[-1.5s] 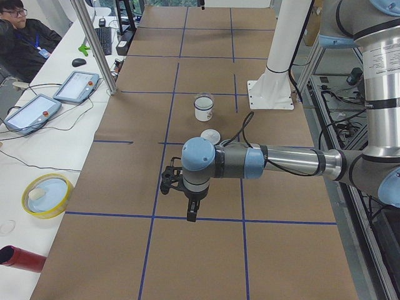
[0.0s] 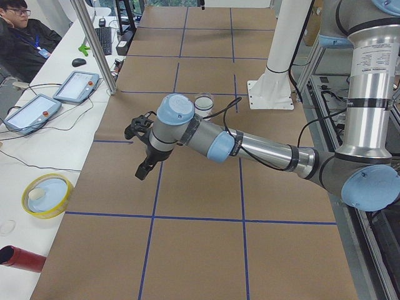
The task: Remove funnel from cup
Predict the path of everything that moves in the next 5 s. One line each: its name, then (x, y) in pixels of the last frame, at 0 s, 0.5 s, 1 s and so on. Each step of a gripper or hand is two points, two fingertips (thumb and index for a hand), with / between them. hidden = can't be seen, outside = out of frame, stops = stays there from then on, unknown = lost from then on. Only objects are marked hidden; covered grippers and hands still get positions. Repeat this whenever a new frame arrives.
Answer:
clear glass funnel: (204, 99) (204, 99) (204, 99) (204, 99) (204, 98) (205, 97) (205, 96) (188, 98) (171, 100) (154, 102) (152, 106)
robot's left gripper: (142, 177)/(158, 160) (161, 142)/(170, 125) (183, 111)/(185, 97) (199, 97)/(199, 85) (202, 99)/(201, 88) (201, 97)/(201, 94) (203, 91)/(203, 90) (198, 74)/(198, 74) (170, 75)/(169, 75) (149, 94)/(149, 93) (145, 105)/(144, 104)

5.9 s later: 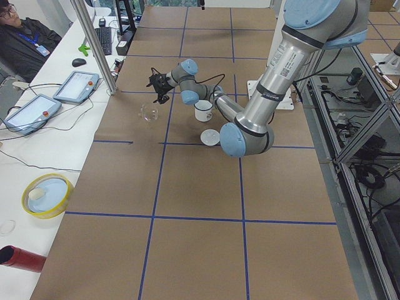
white round lid: (210, 137) (210, 137) (210, 137) (210, 137) (210, 137) (210, 137) (210, 137) (210, 137) (210, 137) (210, 135) (209, 127)
green plastic clamp: (84, 48) (84, 48) (84, 48) (82, 48) (78, 48) (74, 47) (72, 45) stops
human hand on the left: outside outside outside (80, 46)/(87, 49) (74, 47)/(80, 51) (70, 48)/(74, 52) (68, 46)/(73, 50) (67, 44)/(70, 48) stops
robot's left gripper: (154, 103)/(148, 88) (170, 100)/(169, 85) (189, 118)/(193, 104) (202, 134)/(206, 122) (208, 137)/(211, 124) (208, 137)/(210, 127) (208, 137)/(210, 127) (208, 137)/(210, 128) (209, 137)/(211, 129) (210, 136)/(211, 131) (208, 127)/(209, 123)

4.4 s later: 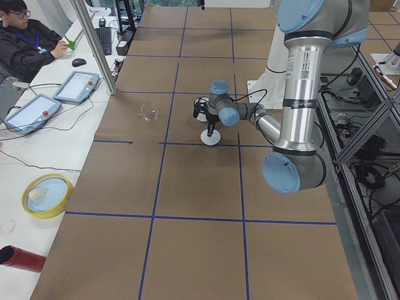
white round lid: (210, 137) (209, 131) (206, 109) (204, 104) stops
robot's left gripper: (210, 136)/(211, 131) (209, 131)/(210, 127) (205, 110)/(206, 105) (199, 97)/(200, 93) (199, 99)/(200, 95) (202, 100)/(202, 96) (203, 100)/(203, 96) (203, 101)/(203, 97) (203, 102)/(203, 98) (202, 102)/(203, 97) (200, 103)/(202, 93)

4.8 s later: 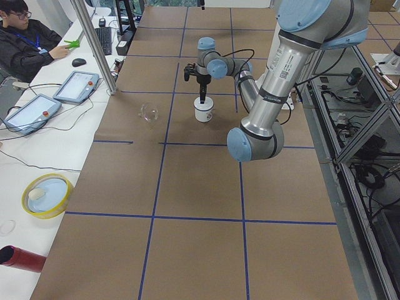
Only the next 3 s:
robot's left gripper: (202, 104)/(203, 95) (188, 107)/(193, 96) (165, 141)/(176, 128) (163, 198)/(174, 180) (175, 217)/(181, 194) (179, 222)/(184, 198) (180, 220)/(185, 197)

